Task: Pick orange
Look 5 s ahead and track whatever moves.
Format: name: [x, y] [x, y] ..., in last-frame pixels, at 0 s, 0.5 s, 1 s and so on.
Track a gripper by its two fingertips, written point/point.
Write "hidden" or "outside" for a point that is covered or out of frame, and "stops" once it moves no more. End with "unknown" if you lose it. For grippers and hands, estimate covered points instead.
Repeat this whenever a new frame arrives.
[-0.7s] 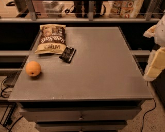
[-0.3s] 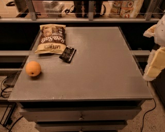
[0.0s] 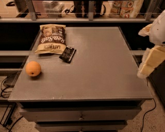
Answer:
robot gripper: [141, 76]/[139, 33] [127, 73]/[127, 36] [121, 72]/[122, 36] [115, 74]/[117, 40] [102, 75]/[104, 40] [85, 76]/[87, 40] [68, 77]/[70, 39] [56, 78]/[60, 43] [44, 80]/[50, 46] [34, 81]/[40, 50] [26, 82]/[33, 52]

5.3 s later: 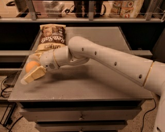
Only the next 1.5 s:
orange: [33, 69] [34, 68] [42, 60] [49, 51]
robot gripper: [23, 82]/[30, 56] [24, 77]/[29, 60] [32, 67]/[36, 53] [40, 57]/[43, 45]

